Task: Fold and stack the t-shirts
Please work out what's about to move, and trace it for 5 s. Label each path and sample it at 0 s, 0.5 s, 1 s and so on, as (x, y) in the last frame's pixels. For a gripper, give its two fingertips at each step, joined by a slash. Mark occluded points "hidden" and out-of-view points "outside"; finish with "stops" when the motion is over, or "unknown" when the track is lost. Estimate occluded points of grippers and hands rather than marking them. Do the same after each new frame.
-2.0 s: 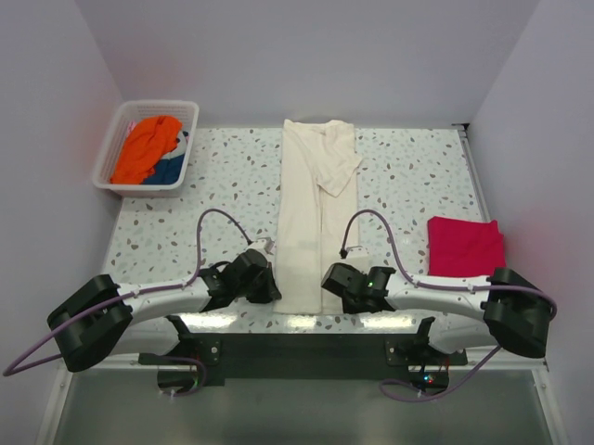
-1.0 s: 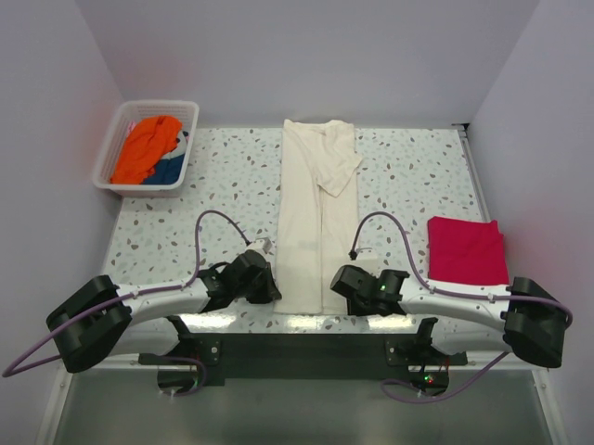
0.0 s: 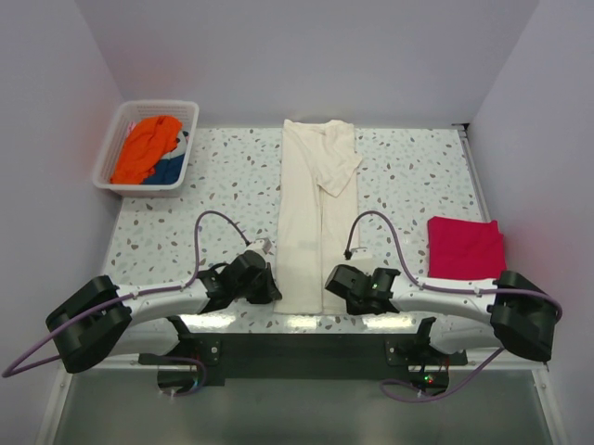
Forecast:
cream t-shirt: (318, 217) (318, 217) (319, 218) (319, 220) (319, 221) (319, 221) (318, 224) (316, 225) (316, 211) (316, 201) (316, 195)
robot's left gripper: (280, 297)/(280, 297) (280, 297)/(280, 297) (280, 297)/(280, 297) (278, 299)/(278, 299) (266, 307)/(275, 305) (271, 309)/(278, 307) (278, 310)/(278, 310) (267, 321)/(267, 321) (281, 264)/(281, 264) (282, 224)/(282, 224) (283, 197)/(283, 197)
robot's right gripper: (353, 306)/(356, 305) (357, 304)/(359, 304) (362, 306)/(363, 306) (359, 309)/(370, 308) (362, 307)/(373, 308) (358, 311)/(369, 313) (361, 312)/(361, 312) (354, 323)/(354, 323) (349, 267)/(349, 267) (348, 227)/(348, 227) (350, 210)/(350, 210)

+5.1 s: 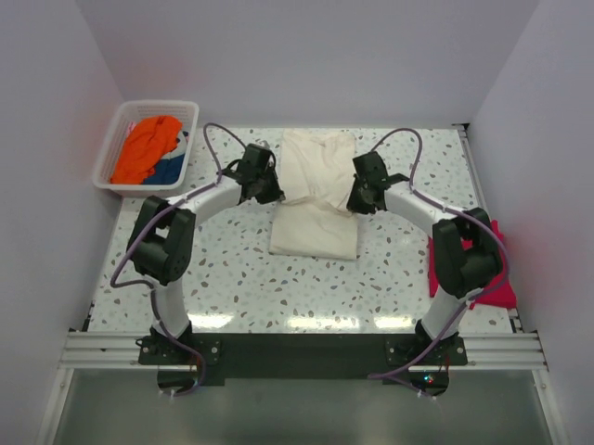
cream t-shirt: (316, 195) (316, 191) (316, 189) (316, 189) (316, 189) (316, 189) (316, 189) (314, 193) (310, 205) (311, 220) (312, 223)
robot's left gripper: (283, 197)/(283, 197) (281, 192)/(281, 192) (272, 185)/(284, 181) (291, 184)/(291, 184) (295, 187)/(295, 187) (283, 183)/(283, 183) (286, 170)/(287, 170) (288, 198)/(288, 198) (272, 214)/(272, 214) (256, 243)/(256, 243) (256, 239)/(264, 237)
robot's right gripper: (351, 209)/(351, 209) (353, 197)/(353, 197) (354, 189)/(360, 192) (328, 189)/(334, 190) (325, 190)/(330, 190) (338, 181)/(345, 182) (323, 183)/(332, 183) (324, 199)/(341, 198) (320, 214)/(339, 213) (321, 237)/(341, 236) (349, 219)/(361, 221)

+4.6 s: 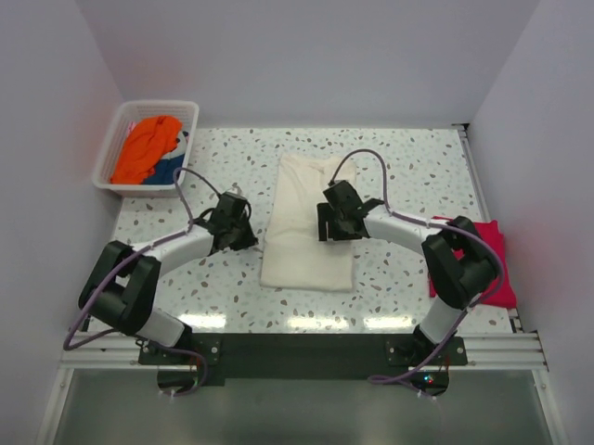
cream t-shirt: (312, 223) (312, 223) (312, 223) (314, 223) (314, 223) (314, 223) (314, 224) (314, 229) (317, 239) (320, 235) (321, 218)
robot's left gripper: (255, 242)/(256, 241) (258, 243)/(265, 241) (268, 233)/(275, 231) (253, 259)/(265, 256) (254, 280)/(268, 277) (259, 282)/(271, 279) (266, 282)/(272, 280) (268, 285)/(268, 285) (267, 298)/(267, 298) (278, 270)/(278, 270) (287, 189)/(287, 189)
robot's right gripper: (323, 236)/(344, 235) (349, 223)/(358, 224) (350, 235)/(357, 236) (350, 229)/(362, 232) (349, 281)/(361, 285) (349, 284)/(360, 288) (344, 283)/(353, 288) (352, 286)/(352, 286) (361, 301)/(361, 301) (368, 280)/(368, 280) (359, 195)/(359, 195)

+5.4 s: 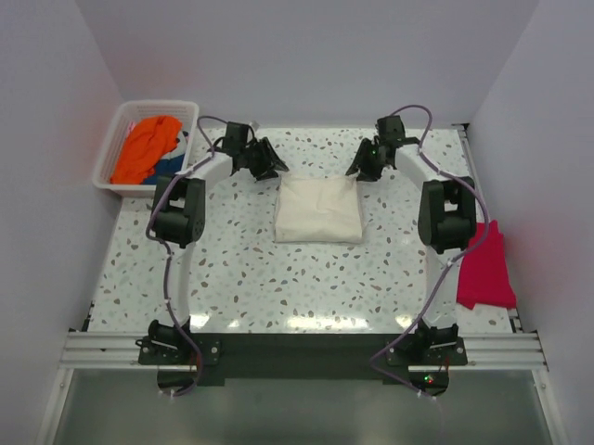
cream t-shirt: (319, 210) (319, 210) (320, 209) (322, 205) (322, 205) (325, 206) (328, 208) (329, 208) (329, 208) (329, 208) (339, 208)
robot's left gripper: (279, 174)/(288, 168) (277, 159)/(279, 157) (294, 180)/(294, 180) (285, 176)/(285, 176) (287, 167)/(290, 166) (311, 225)/(311, 224) (306, 230)/(306, 230) (298, 229)/(299, 229) (329, 225)/(331, 225) (329, 234)/(330, 234) (328, 225)/(329, 225)
robot's right gripper: (348, 173)/(356, 178) (346, 169)/(353, 171) (327, 187)/(329, 188) (339, 174)/(342, 177) (342, 168)/(346, 172) (326, 222)/(331, 225) (348, 220)/(351, 224) (367, 215)/(380, 225) (364, 218)/(380, 228) (354, 217)/(366, 224) (365, 219)/(366, 219)

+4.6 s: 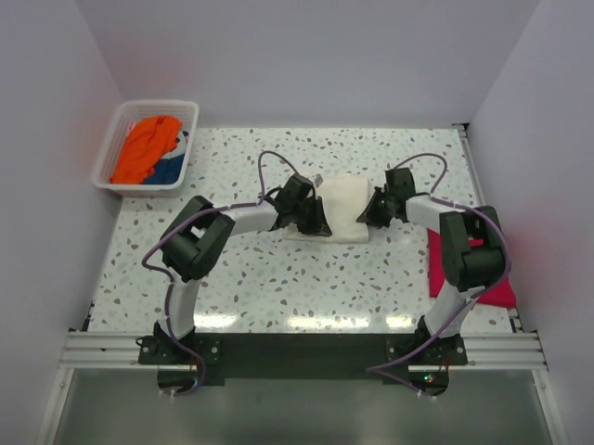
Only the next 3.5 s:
cream t-shirt: (329, 208) (342, 208) (372, 198) (422, 196) (474, 196) (485, 215) (467, 246) (466, 258)
robot's left gripper: (329, 234)/(330, 233) (326, 219)/(327, 219) (320, 208)/(322, 208) (317, 207)/(319, 207) (318, 209)/(320, 209) (318, 210)/(319, 210) (313, 224)/(315, 224) (304, 218)/(307, 219)
robot's right gripper: (359, 221)/(360, 221) (375, 221)/(375, 221) (404, 192)/(405, 192) (454, 188)/(454, 188) (484, 182)/(485, 182) (495, 192)/(495, 192) (466, 249)/(492, 277) (416, 222)/(447, 242)

